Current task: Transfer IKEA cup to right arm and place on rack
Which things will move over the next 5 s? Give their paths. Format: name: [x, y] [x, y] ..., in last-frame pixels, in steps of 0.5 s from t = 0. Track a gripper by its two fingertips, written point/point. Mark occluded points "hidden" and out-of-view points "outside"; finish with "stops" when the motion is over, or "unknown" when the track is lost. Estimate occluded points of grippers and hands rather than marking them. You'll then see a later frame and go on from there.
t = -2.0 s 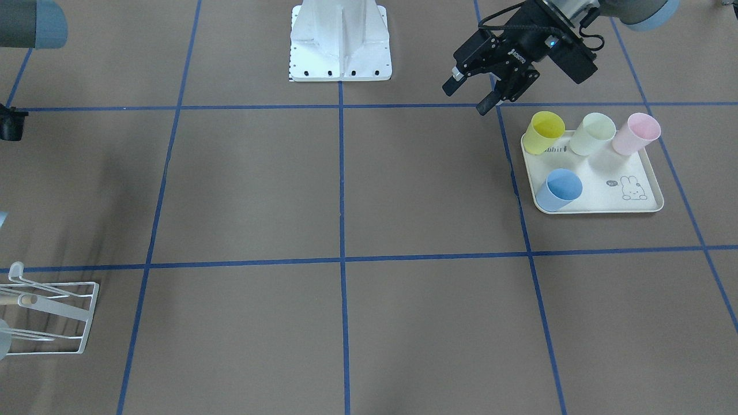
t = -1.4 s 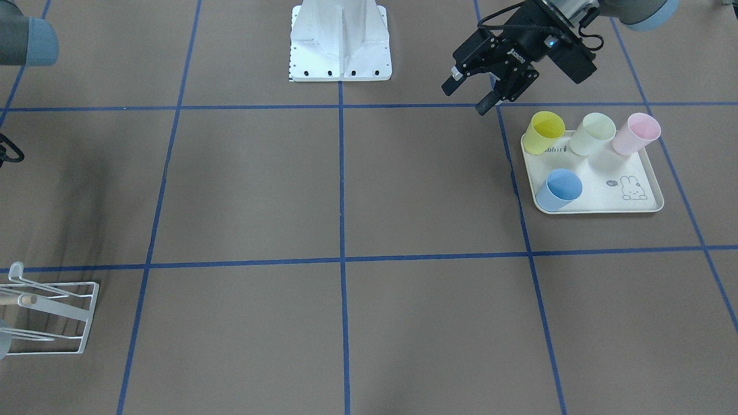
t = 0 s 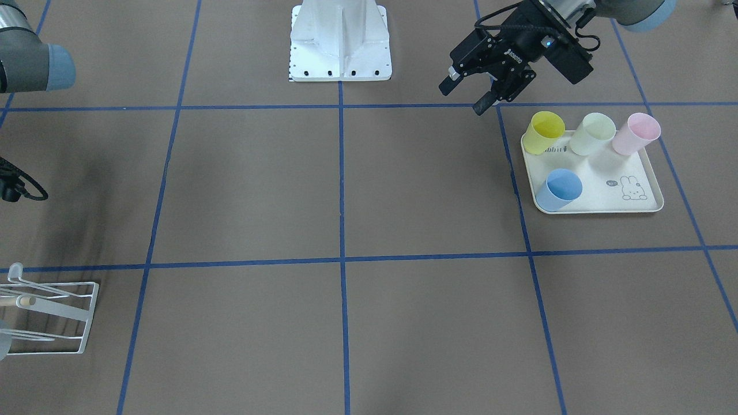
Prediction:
robot's left gripper: [475, 111]/[444, 92] [475, 112]/[444, 93] [474, 112]/[443, 93] [474, 112]/[443, 93] [474, 112]/[443, 93] [474, 112]/[443, 93] [475, 112]/[444, 93] [475, 111]/[444, 92] [482, 113]/[450, 93] [547, 128]/[510, 108] [596, 144]/[555, 129]
robot's right gripper: outside outside outside outside outside outside outside outside outside outside [65, 194]/[15, 217]

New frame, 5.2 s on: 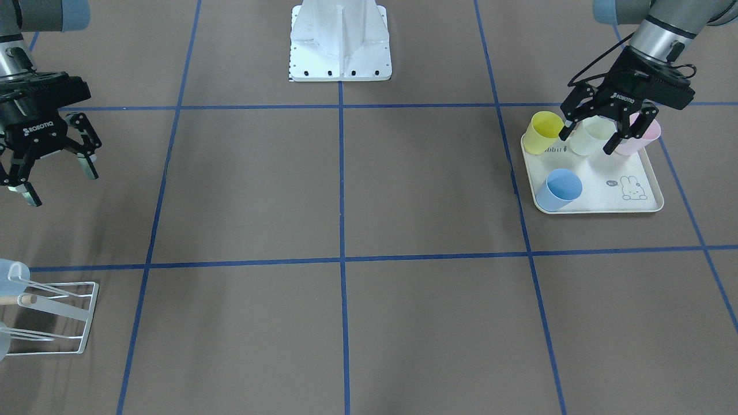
white cup: [592, 134] [592, 134] [592, 134] [592, 134] [591, 134] [591, 134] [592, 135] [599, 134] [606, 134] [588, 129] [534, 118]
robot's left gripper: [604, 151]/[563, 138] [638, 145]/[597, 132] [658, 143]/[619, 129] [656, 147]/[618, 132] [645, 147]/[608, 131] [633, 147]/[599, 132] [609, 146]/[603, 143] [604, 142]/[603, 142] [615, 139]/[614, 138] [638, 136]/[637, 136] [600, 114]/[600, 113]
robot's right gripper: [89, 182]/[37, 206] [130, 159]/[82, 187] [134, 157]/[86, 186] [133, 157]/[85, 186] [131, 159]/[84, 187] [131, 160]/[83, 188] [131, 160]/[83, 188] [131, 160]/[84, 188] [132, 160]/[85, 188] [151, 165]/[104, 194] [189, 160]/[145, 191]

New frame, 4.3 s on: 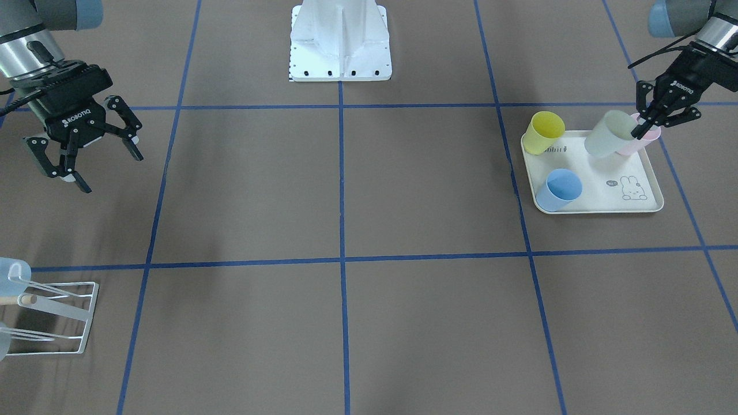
white cup: [610, 134] [556, 122] [502, 111] [449, 102] [404, 105] [371, 104] [358, 97] stops
robot's left gripper: [635, 137]/[634, 137] [620, 124]/[619, 123] [552, 109]/[552, 109] [475, 106]/[475, 106] [426, 112]/[426, 112] [397, 103]/[397, 103] [387, 98]/[387, 98] [383, 96]/[383, 96] stops
robot's right gripper: [139, 161]/[91, 191] [174, 162]/[128, 194] [219, 155]/[178, 186] [292, 132]/[258, 161] [337, 116]/[306, 141] [349, 107]/[321, 131] [350, 105]/[323, 129] [351, 103]/[324, 127] [353, 100]/[326, 124] [353, 98]/[328, 121] [351, 105]/[332, 122]

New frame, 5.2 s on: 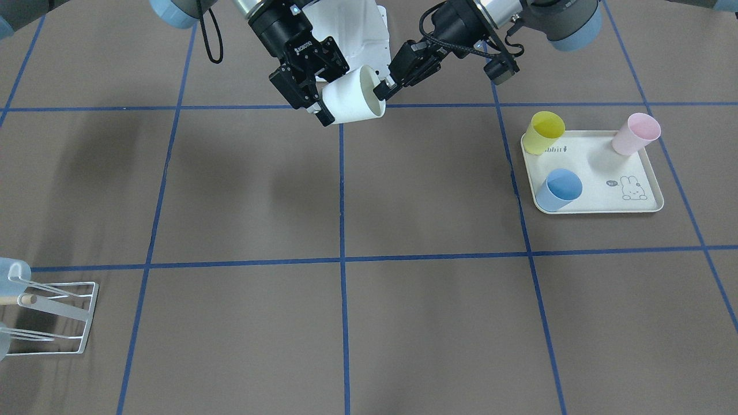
white cup: [352, 97] [315, 126] [278, 156] [231, 185] [115, 214] [45, 225] [8, 230] [6, 243] [4, 256] [4, 262] [9, 263]
robot's left gripper: [380, 96]/[378, 95] [413, 98]/[394, 88] [483, 108]/[458, 91] [513, 117]/[484, 97] stops
robot's right gripper: [351, 105]/[331, 123] [347, 109]/[328, 126] [316, 134]/[294, 151] [232, 187]/[204, 201] [105, 217]/[75, 229] [5, 220]/outside outside outside outside outside outside

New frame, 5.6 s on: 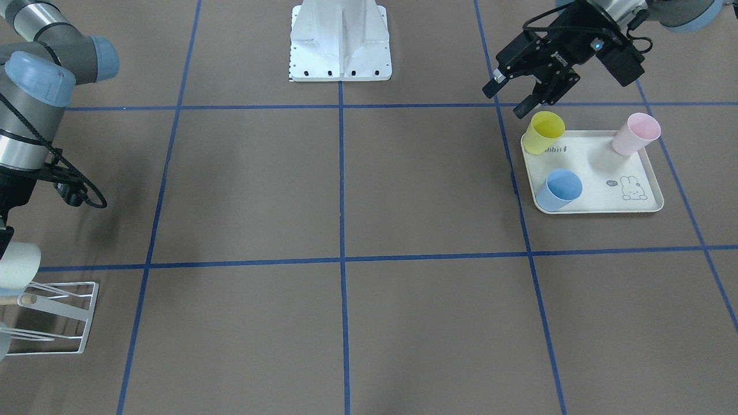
white cup: [14, 265] [25, 271] [34, 276] stops
robot's left gripper: [515, 115]/[487, 95] [516, 115]/[487, 95] [515, 114]/[487, 95] [519, 114]/[490, 94] [569, 110]/[536, 90] [617, 130]/[577, 116] [618, 165]/[578, 154] [608, 186]/[569, 178] [604, 191]/[568, 185] [587, 194]/[568, 191] [577, 191]/[576, 191]
robot's right gripper: outside outside outside outside [40, 240]/[28, 262] [111, 207]/[66, 228] [199, 175]/[149, 197] [225, 167]/[178, 191] stops

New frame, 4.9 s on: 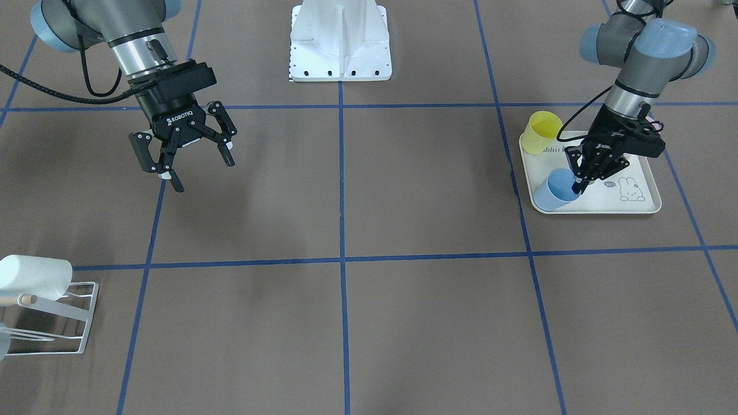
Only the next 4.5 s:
blue cup: [557, 190] [556, 167] [535, 140] [461, 103] [416, 88] [392, 89] [368, 90] [361, 91] stops
robot's left gripper: [577, 192]/[576, 192] [583, 177]/[582, 177] [563, 145]/[562, 145] [486, 106]/[486, 106] [420, 84]/[419, 84] [389, 83]/[389, 83] [386, 91]/[385, 91] [385, 99]/[385, 99] stops
robot's right gripper: [229, 167]/[183, 190] [232, 166]/[187, 189] [262, 158]/[221, 181] [305, 140]/[271, 164] [333, 115]/[306, 139] [358, 94]/[332, 118] [359, 92]/[333, 116] [360, 92]/[333, 115] [359, 93]/[333, 115] [357, 100]/[338, 115]

